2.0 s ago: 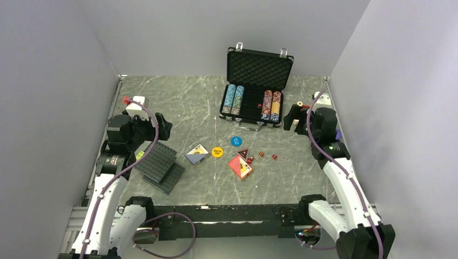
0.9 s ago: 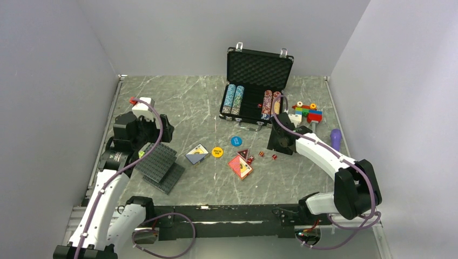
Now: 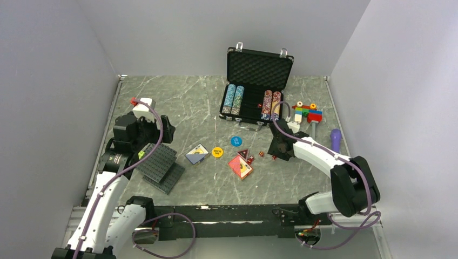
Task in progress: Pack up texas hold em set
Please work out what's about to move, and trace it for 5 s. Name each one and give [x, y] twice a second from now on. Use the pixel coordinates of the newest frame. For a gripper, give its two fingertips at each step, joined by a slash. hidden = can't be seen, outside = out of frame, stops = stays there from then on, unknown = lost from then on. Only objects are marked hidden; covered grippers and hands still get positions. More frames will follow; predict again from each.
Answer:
robot's right gripper: [273, 153]/[280, 156] [271, 154]/[278, 157] [272, 156]/[277, 157] [272, 156]/[276, 156] [266, 157]/[275, 156] [268, 154]/[277, 155] [269, 152]/[275, 153] [269, 154]/[274, 155] [270, 155]/[273, 155] [266, 130]/[269, 130] [255, 109]/[258, 109]

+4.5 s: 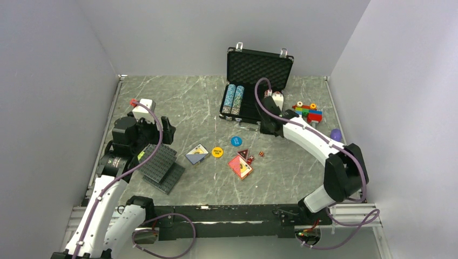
robot's right gripper: [266, 129]/[269, 130] [255, 109]/[258, 109] [253, 103]/[256, 103] stops

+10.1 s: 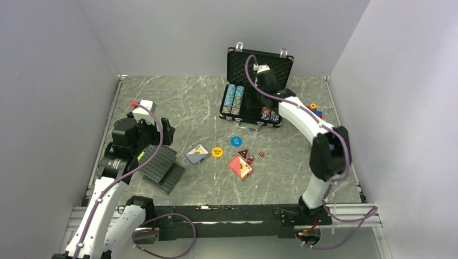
robot's right gripper: [248, 103]/[264, 100] [258, 139]/[269, 136] [260, 156]/[269, 152] [259, 158]/[266, 153] [258, 157]/[263, 153] [258, 156]/[264, 152] [258, 153]/[261, 151] [261, 151]/[264, 150] [259, 152]/[269, 150] [259, 153]/[266, 149] [260, 151]/[264, 148]

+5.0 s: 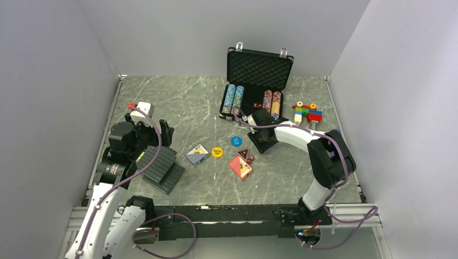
robot's right gripper: [260, 151]/[264, 148] [262, 149]/[262, 149] [258, 113]/[259, 113] [252, 104]/[253, 104] [247, 101]/[248, 101] [246, 102]/[247, 102] [245, 103]/[245, 103] [243, 103]/[246, 104] [243, 103]/[250, 105] [242, 100]/[252, 103] [244, 99]/[254, 101]

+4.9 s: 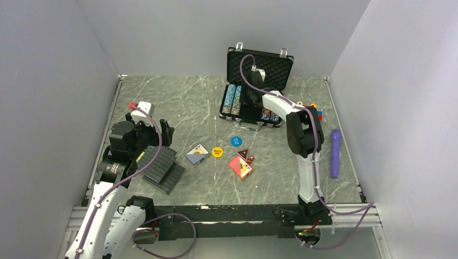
robot's right gripper: [242, 100]/[253, 102] [251, 101]/[260, 102] [252, 105]/[259, 106] [252, 105]/[257, 105] [253, 105]/[257, 105] [252, 102]/[254, 102] stops

